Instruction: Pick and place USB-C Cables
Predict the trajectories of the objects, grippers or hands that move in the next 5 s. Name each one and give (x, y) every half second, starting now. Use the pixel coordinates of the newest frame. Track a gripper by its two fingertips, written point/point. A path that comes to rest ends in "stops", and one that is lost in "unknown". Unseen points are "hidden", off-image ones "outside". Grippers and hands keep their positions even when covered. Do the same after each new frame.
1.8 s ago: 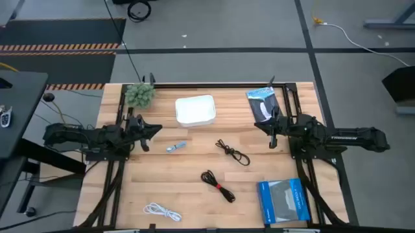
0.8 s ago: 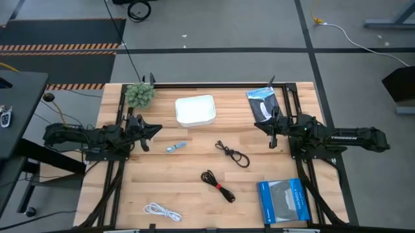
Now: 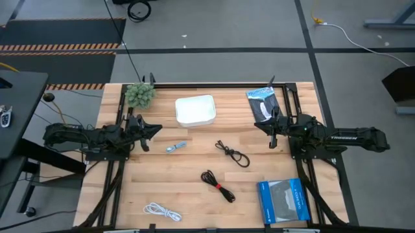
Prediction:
robot's left gripper: (162, 126)/(163, 126) (157, 115)/(157, 115) (153, 110)/(153, 110) (150, 106)/(150, 106) (149, 106)/(149, 106) (149, 106)/(149, 106) (150, 107)/(150, 107) (153, 110)/(153, 110) (150, 105)/(150, 105) (170, 126)/(171, 126) (181, 137)/(181, 138)

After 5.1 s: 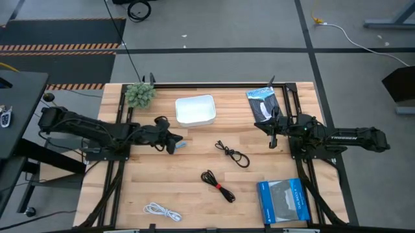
robot's left gripper: (183, 137)/(184, 138) (190, 131)/(191, 131) (190, 125)/(190, 126) (181, 132)/(183, 137) (177, 138)/(180, 144) (179, 137)/(180, 143) (176, 143)/(178, 148) (178, 140)/(180, 146) (178, 141)/(180, 146) (177, 145)/(179, 149) (179, 148)/(179, 149)

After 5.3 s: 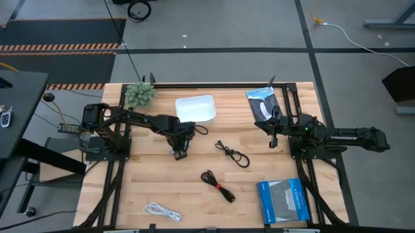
small light blue cable: (180, 148) (188, 141) (200, 122) (211, 97) (219, 81) (222, 74) (222, 78) (219, 87) (211, 96) (203, 103) (199, 106)
robot's left gripper: (182, 148)/(182, 149) (189, 141)/(189, 142) (201, 124)/(202, 125) (213, 95)/(213, 97) (221, 77)/(222, 79) (225, 68)/(226, 70) (225, 73)/(225, 75) (222, 86)/(222, 87) (210, 96)/(210, 98) (204, 101)/(205, 102) (200, 104)/(200, 105)

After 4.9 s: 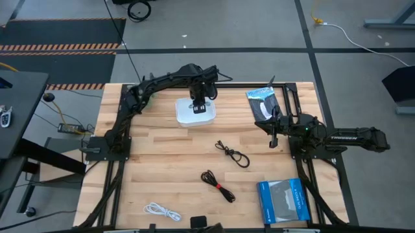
robot's left gripper: (201, 104)/(201, 105) (199, 105)/(199, 106) (200, 106)/(200, 107) (202, 105)/(202, 106) (202, 105)/(202, 108) (202, 99)/(202, 104) (204, 90)/(205, 95) (219, 95)/(219, 99) (226, 116)/(225, 121) (230, 134)/(228, 142) (223, 166)/(220, 173)

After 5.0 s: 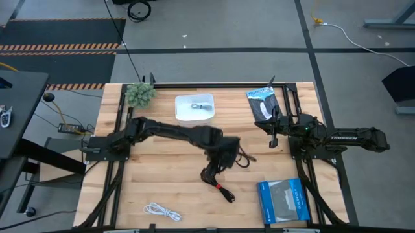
black cable with red tie: (218, 186) (218, 186) (218, 186) (217, 188) (215, 184) (215, 175) (216, 162) (216, 142) (216, 119) (215, 91) (206, 90)
robot's left gripper: (223, 166)/(220, 173) (220, 180)/(216, 185) (223, 183)/(218, 189) (220, 187)/(217, 190) (215, 183)/(213, 185) (217, 174)/(216, 176) (218, 163)/(217, 165) (217, 143)/(217, 146) (220, 114)/(220, 117) (216, 88)/(217, 91) (205, 83)/(206, 86)

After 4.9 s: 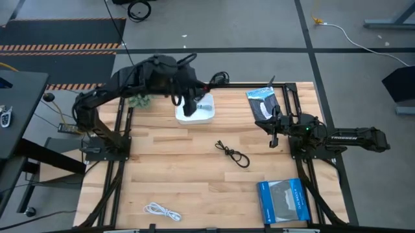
black cable with red tie: (207, 89) (198, 98) (194, 104) (194, 105) (194, 107) (194, 111) (194, 115) stops
robot's left gripper: (208, 86)/(209, 89) (201, 96)/(201, 99) (196, 102)/(196, 104) (196, 102)/(197, 105) (197, 104)/(198, 106) (197, 109)/(198, 111) (195, 113)/(196, 115) (196, 109)/(197, 116) (200, 106)/(200, 112) (201, 108)/(202, 113) (206, 108)/(206, 113)

